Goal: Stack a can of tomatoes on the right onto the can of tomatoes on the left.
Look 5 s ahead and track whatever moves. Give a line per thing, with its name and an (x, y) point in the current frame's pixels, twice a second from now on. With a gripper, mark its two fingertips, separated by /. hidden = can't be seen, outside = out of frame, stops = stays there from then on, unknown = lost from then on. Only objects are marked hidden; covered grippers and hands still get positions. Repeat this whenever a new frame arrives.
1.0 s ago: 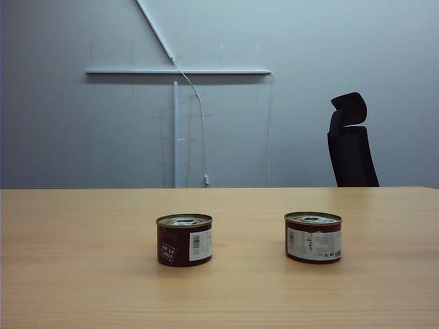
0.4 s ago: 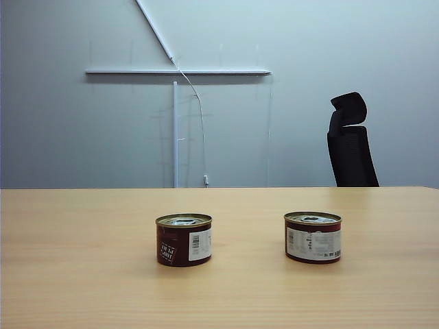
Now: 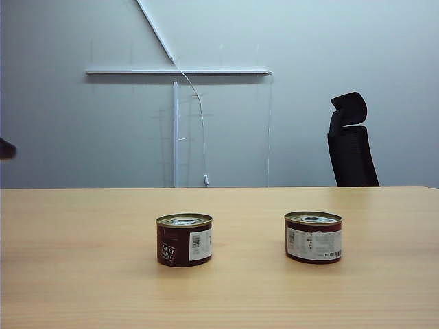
dark red tomato can with white label: (313, 237) (313, 237) (313, 237) (313, 237) (294, 218) (263, 187) (194, 182) (188, 199) (188, 201) (187, 203) (185, 203)
robot's left gripper: (13, 153)/(13, 153) (41, 176)/(41, 176) stops
robot's right gripper: outside outside (359, 132)/(407, 152) (306, 211)/(353, 201) (288, 245)/(334, 230) (264, 203)/(291, 201) (155, 178)/(187, 176) (168, 200)/(200, 195) (165, 202)/(197, 197) (163, 203)/(199, 197) (139, 132)/(196, 141)

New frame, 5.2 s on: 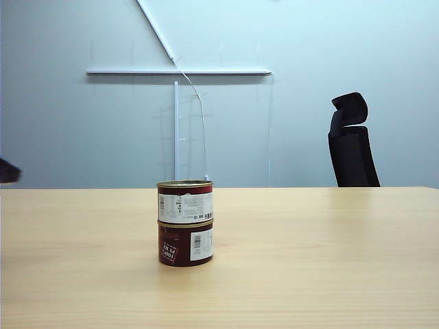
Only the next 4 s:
robot's left gripper: (22, 177)/(22, 177) outside outside stops

